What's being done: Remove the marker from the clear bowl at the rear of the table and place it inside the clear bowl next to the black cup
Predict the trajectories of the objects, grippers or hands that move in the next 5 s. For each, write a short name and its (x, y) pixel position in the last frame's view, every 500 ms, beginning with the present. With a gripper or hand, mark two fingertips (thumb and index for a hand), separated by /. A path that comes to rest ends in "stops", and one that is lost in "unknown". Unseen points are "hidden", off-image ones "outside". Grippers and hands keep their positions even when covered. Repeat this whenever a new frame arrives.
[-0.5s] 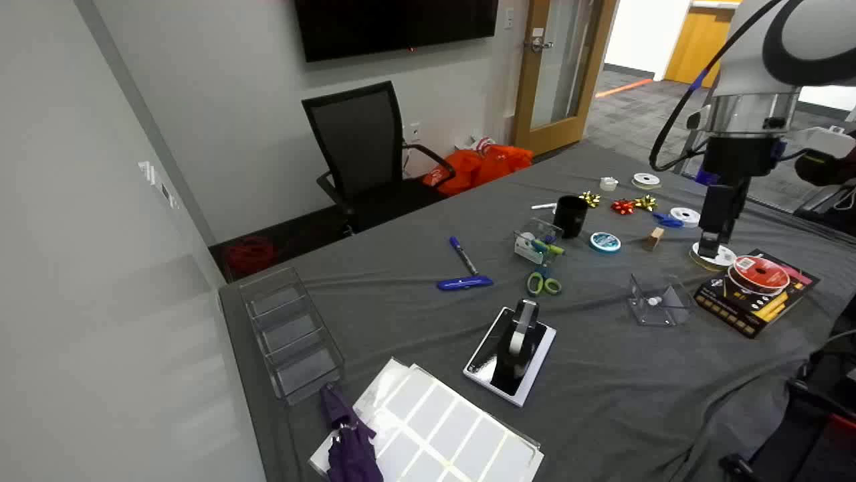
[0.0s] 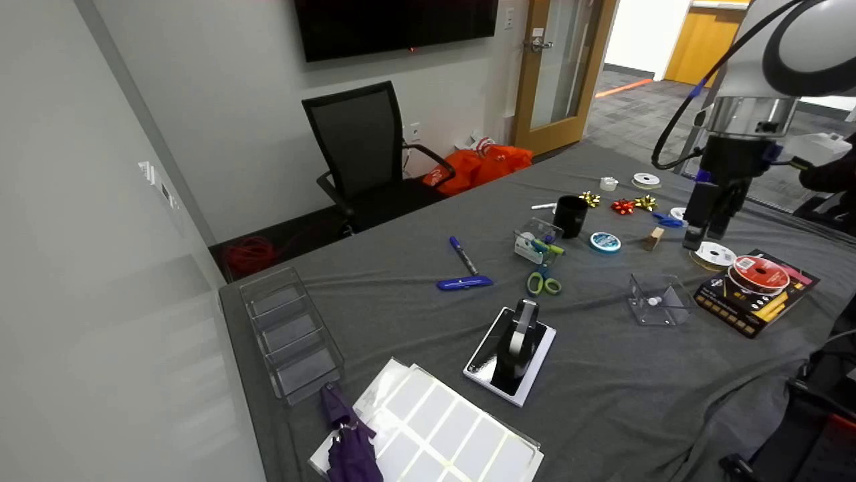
small marker with white end: (655, 301) (655, 301) (655, 301) (655, 301) (655, 301) (655, 301) (655, 301) (656, 301) (658, 298) (659, 293) (648, 251)
human hand holding controller: outside outside outside outside outside outside (831, 164)/(815, 171) (828, 165)/(809, 171) (829, 151)/(811, 157) (829, 138)/(812, 143) outside
gripper: (712, 235)/(692, 246) (711, 245)/(672, 246) (700, 259)/(654, 252) (701, 261)/(653, 252) (698, 275)/(652, 259) (689, 288)/(645, 269) (676, 303)/(649, 290) (669, 306)/(654, 299) (663, 305)/(656, 302) (665, 301)/(657, 297) (652, 261)/(645, 257)

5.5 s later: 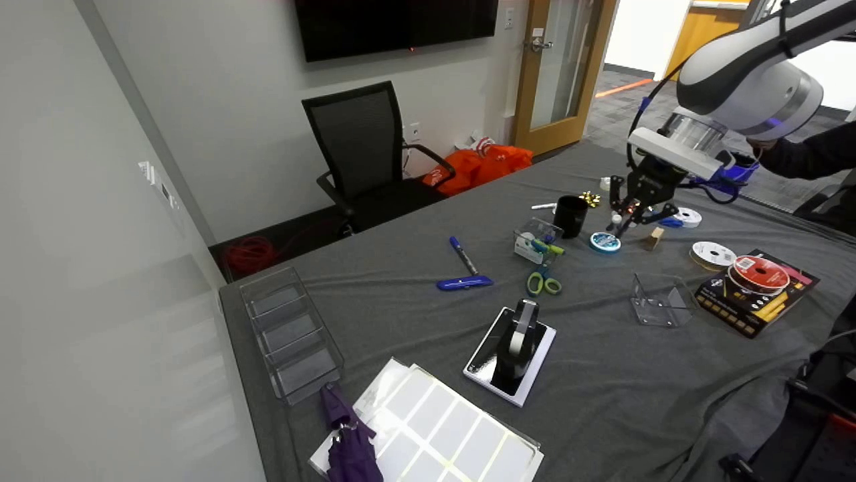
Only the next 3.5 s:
small marker with white end: (617, 220) (593, 217) (570, 213) (545, 214) (530, 226) (530, 230) (531, 235) (532, 241)
human hand holding controller: (758, 135)/(746, 141) (748, 131)/(733, 138) (731, 136)/(715, 144) (719, 150)/(704, 157) (724, 159)/(710, 166) (734, 153)/(719, 160) (765, 136)/(748, 144) (798, 119)/(779, 127)
gripper: (620, 235)/(613, 230) (591, 228)/(585, 224) (573, 222)/(567, 219) (551, 227)/(546, 224) (537, 240)/(533, 237) (539, 243)/(534, 239) (544, 241)/(535, 233) (574, 224)/(550, 206)

